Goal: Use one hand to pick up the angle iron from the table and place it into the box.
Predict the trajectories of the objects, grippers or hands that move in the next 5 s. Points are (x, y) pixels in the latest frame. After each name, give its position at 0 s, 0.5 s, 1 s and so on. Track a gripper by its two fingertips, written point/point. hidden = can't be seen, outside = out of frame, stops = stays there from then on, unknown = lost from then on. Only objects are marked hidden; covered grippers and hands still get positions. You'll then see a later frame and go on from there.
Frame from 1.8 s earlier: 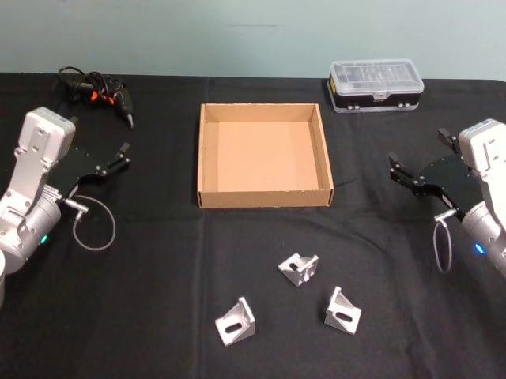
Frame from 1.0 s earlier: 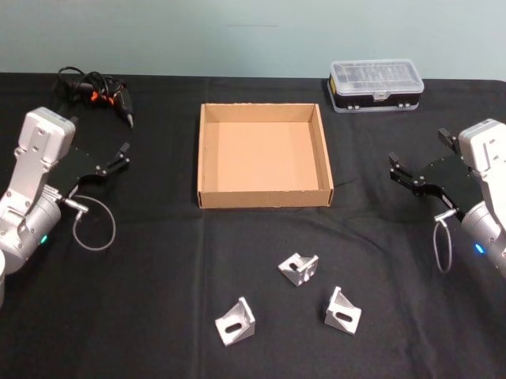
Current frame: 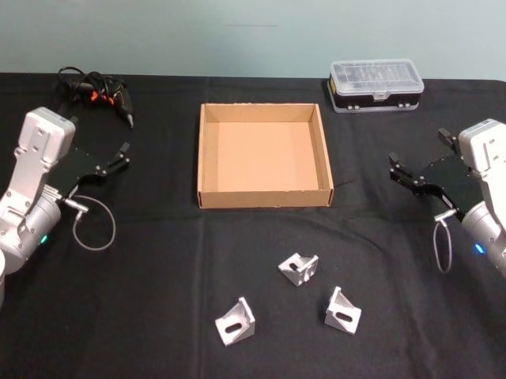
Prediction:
robot's right gripper: (393, 158)/(440, 134) (393, 158)/(440, 134) (393, 153)/(440, 129) (391, 167)/(434, 134) (382, 235)/(412, 191) (370, 285)/(391, 235) (351, 321)/(371, 268) (333, 328)/(354, 278) (327, 331)/(347, 282) (317, 331)/(338, 283) (314, 335)/(335, 287)

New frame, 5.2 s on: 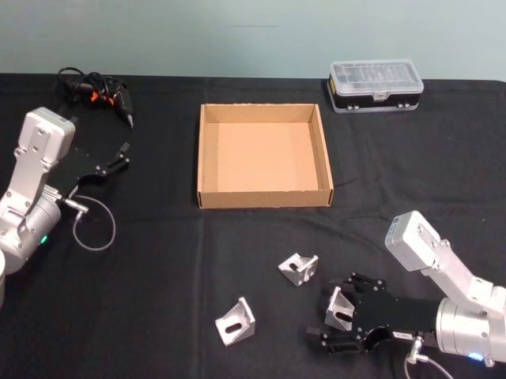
silver angle bracket: (342, 312) (342, 310) (344, 302) (350, 269) (347, 191) (323, 160) (307, 145) (300, 131) (298, 128) (300, 134) (300, 147)
robot's right gripper: (312, 334)/(334, 286) (312, 323)/(330, 285) (317, 313)/(327, 292) (321, 287)/(333, 266) (326, 177)/(343, 161) (292, 164)/(308, 150) (283, 146)/(299, 132) (279, 129)/(295, 116) (279, 128)/(294, 116) (281, 135)/(296, 122) (272, 134)/(302, 110)

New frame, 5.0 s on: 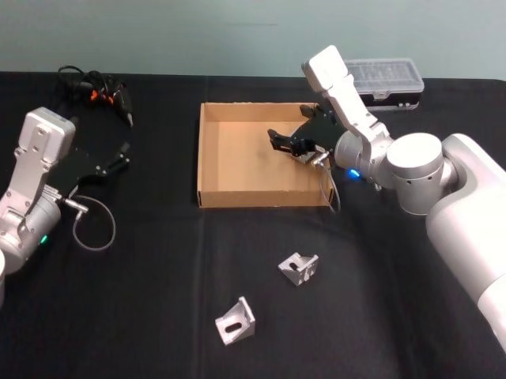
robot's right gripper: (272, 134)/(302, 110) (276, 117)/(313, 88) (305, 158)/(343, 124) (316, 227)/(351, 188) (302, 298)/(335, 256) (302, 299)/(336, 260) (295, 297)/(328, 259) (285, 288)/(318, 252) (280, 285)/(313, 249) (284, 282)/(308, 256) (287, 278)/(302, 260)

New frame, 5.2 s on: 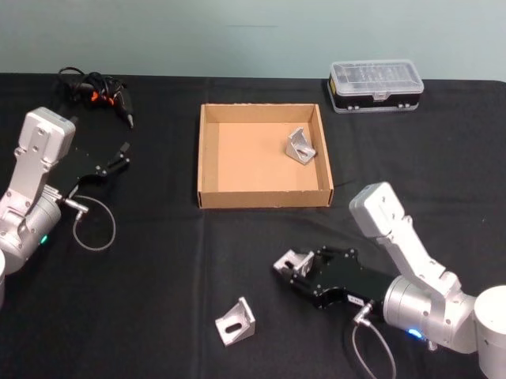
silver angle bracket: (294, 265) (321, 185) (303, 143) (279, 149) (276, 155) (277, 160) (279, 166) (281, 171) stops
robot's right gripper: (286, 273)/(302, 256) (311, 189)/(330, 174) (292, 147)/(311, 133) (268, 152)/(285, 140) (265, 159)/(282, 147) (266, 164)/(284, 151) (271, 164)/(289, 152) (263, 167)/(295, 144) (267, 159)/(305, 131) (285, 187)/(321, 150) (292, 254)/(314, 201)

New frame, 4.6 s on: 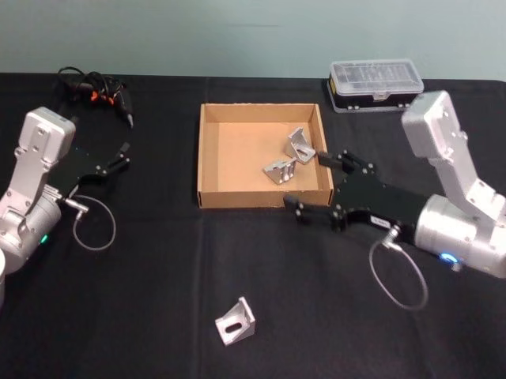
silver angle bracket: (236, 323) (236, 323) (236, 323) (236, 323) (236, 323) (236, 323) (236, 323) (236, 323) (235, 317) (238, 278) (248, 199)
robot's right gripper: (287, 202)/(320, 160) (292, 268)/(311, 213) (291, 320)/(294, 261) (269, 339)/(266, 281) (258, 336)/(253, 279) (246, 342)/(239, 286) (238, 342)/(232, 286) (236, 341)/(231, 290) (234, 328)/(232, 300) (230, 306)/(229, 278) (247, 196)/(258, 173)

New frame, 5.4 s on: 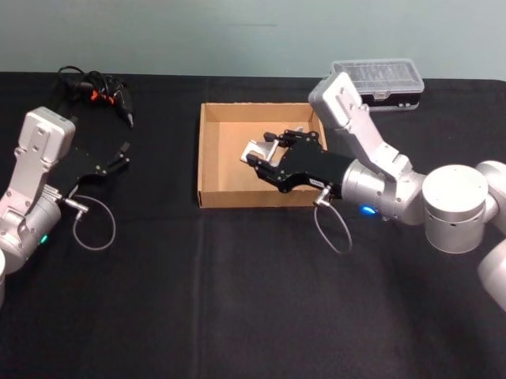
silver angle bracket: (259, 153) (250, 142) (244, 137) (242, 141) (244, 151) (244, 158) stops
robot's right gripper: (251, 158)/(265, 140) (241, 145)/(257, 128) (232, 138)/(248, 123) (231, 146)/(246, 131) (233, 152)/(249, 137) (224, 160)/(255, 131) (225, 147)/(260, 116) (266, 117)/(308, 86) (330, 111)/(378, 87) (360, 137)/(406, 118) (358, 135)/(404, 116)

